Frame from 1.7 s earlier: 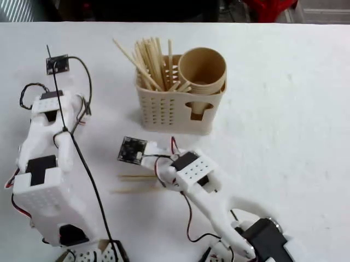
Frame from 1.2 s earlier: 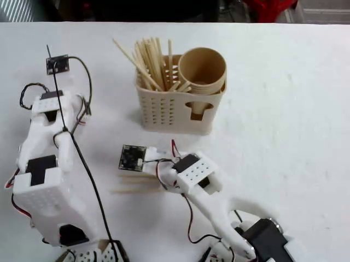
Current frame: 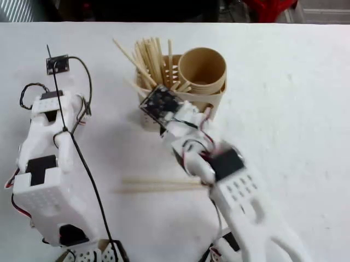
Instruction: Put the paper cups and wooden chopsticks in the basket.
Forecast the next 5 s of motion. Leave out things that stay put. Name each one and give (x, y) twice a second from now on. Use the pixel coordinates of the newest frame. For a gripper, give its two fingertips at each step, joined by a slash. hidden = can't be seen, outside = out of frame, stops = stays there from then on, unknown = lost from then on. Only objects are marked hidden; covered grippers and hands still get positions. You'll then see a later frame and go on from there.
wooden chopstick: (164, 112) (146, 68) (142, 53) (154, 74) stops
wooden chopstick: (159, 189) (159, 189) (159, 189) (159, 189) (159, 189) (159, 189) (159, 189) (159, 189) (159, 189) (163, 181) hidden
wooden chopstick: (144, 71) (144, 71) (144, 71) (144, 71) (144, 72) (147, 74) (150, 76) stops
right gripper: (160, 112)/(162, 109) (142, 65)/(147, 63) (132, 42)/(143, 38) (127, 59)/(148, 48) (108, 86)/(126, 72) (126, 125)/(139, 109) (144, 164)/(152, 145) (153, 180)/(158, 163) (159, 190)/(164, 175) (165, 178)/(168, 172) (169, 170)/(171, 164)

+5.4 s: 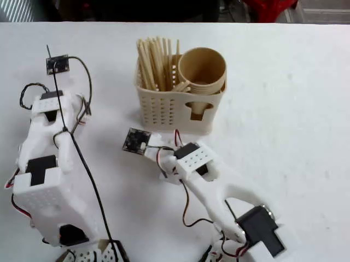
right gripper: (168, 171)/(171, 165) (166, 169)/(172, 159) (167, 169)/(172, 159) (166, 167)/(172, 157) (164, 163)/(171, 151) (164, 165)/(172, 152) (166, 171)/(173, 158) (168, 171)/(172, 163) (168, 170)/(176, 158) (170, 168)/(173, 162) (170, 164)/(176, 153)

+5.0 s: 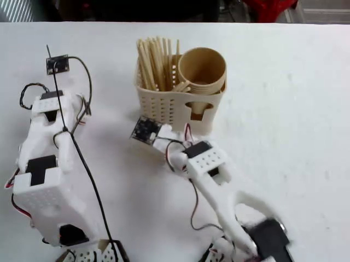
wooden chopstick: (173, 164) (173, 164) hidden hidden (172, 157) (152, 85) (152, 49) (156, 39) (154, 75) stops
right gripper: (170, 164)/(176, 153) (165, 153)/(174, 140) (166, 162)/(173, 150) (167, 160)/(170, 156) (167, 158)/(170, 153) (143, 81)/(149, 76) (139, 35)/(147, 31) (145, 25)/(153, 21) (143, 81)/(160, 67) (140, 158)/(150, 141) (149, 170)/(154, 157)

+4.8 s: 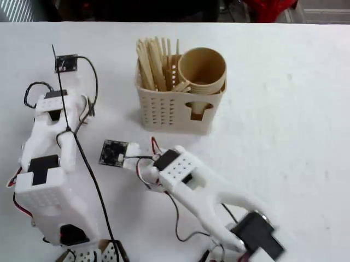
wooden chopstick: (169, 168) (168, 168) (160, 146) (144, 63) (140, 39) (139, 47) (138, 53) (137, 54) (137, 54) (140, 57) (144, 61)
left gripper: (77, 110)/(82, 110) (78, 110)/(82, 110) (78, 110)/(83, 110) (78, 110)/(83, 110) (78, 110)/(83, 110) (78, 110)/(83, 110) (83, 108)/(89, 108) (75, 69)/(82, 69) (53, 49)/(62, 49) (72, 45)/(82, 45) (101, 43)/(111, 44)
right gripper: (147, 173)/(153, 156) (151, 166)/(154, 158) (147, 142)/(150, 137) (132, 52)/(138, 48) (123, 25)/(130, 21) (132, 49)/(145, 40) (184, 108)/(197, 100) (229, 160)/(237, 156) (233, 171)/(240, 168) stops

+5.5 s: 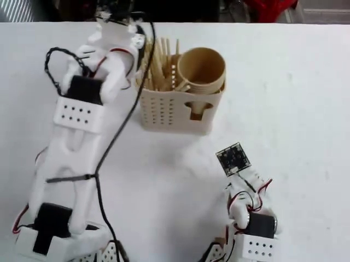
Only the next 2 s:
wooden chopstick: (148, 64) (154, 74) (150, 79) stops
left gripper: (130, 41)/(141, 42) (150, 40)/(159, 41) (154, 33)/(161, 35) (125, 77)/(131, 78) (98, 119)/(103, 119)

